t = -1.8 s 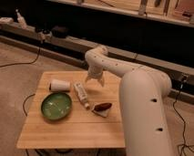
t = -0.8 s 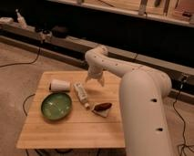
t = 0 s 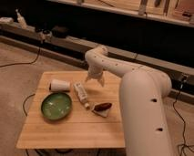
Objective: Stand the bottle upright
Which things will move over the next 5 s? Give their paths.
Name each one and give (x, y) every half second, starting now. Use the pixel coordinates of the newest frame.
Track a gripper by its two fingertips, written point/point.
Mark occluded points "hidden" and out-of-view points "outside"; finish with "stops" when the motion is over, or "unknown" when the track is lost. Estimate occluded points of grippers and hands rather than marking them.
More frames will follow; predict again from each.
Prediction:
robot's right gripper: (103, 87)/(88, 83) (100, 87)/(84, 84) (89, 88)/(73, 92) (88, 89)/(72, 94) (89, 91)/(74, 96) (91, 93)/(76, 99) (91, 92)/(77, 99) (89, 92)/(75, 98) (89, 92)/(76, 98) (85, 94)/(78, 97) (84, 94)/(78, 96)

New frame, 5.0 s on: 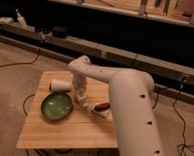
clear plastic bottle with white cap: (80, 94) (80, 94) (81, 91) (82, 91) (81, 91) (85, 85) (88, 79) (93, 74) (96, 70) (99, 67) (100, 67)
robot's right gripper: (84, 94)/(78, 96) (84, 94)/(78, 96) (86, 93)/(79, 94) (87, 93)/(80, 94) (86, 94)/(79, 93) (88, 92)/(83, 87) (91, 84)/(90, 77) (95, 78)/(97, 71) (97, 75)/(100, 68) (100, 70)/(104, 65) (101, 71)/(105, 65)

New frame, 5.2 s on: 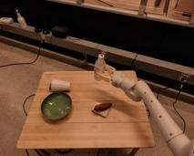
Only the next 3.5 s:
clear plastic bottle with white cap: (99, 68) (100, 72) (101, 75) (101, 78) (101, 81) (101, 83) (100, 84) (100, 84)
robot's right gripper: (100, 72)/(104, 68) (101, 76)/(105, 71) (101, 79)/(105, 74) (101, 81)/(105, 77) (101, 84)/(105, 79) (100, 90)/(108, 78) (100, 91)/(108, 78) (99, 90)/(107, 76)

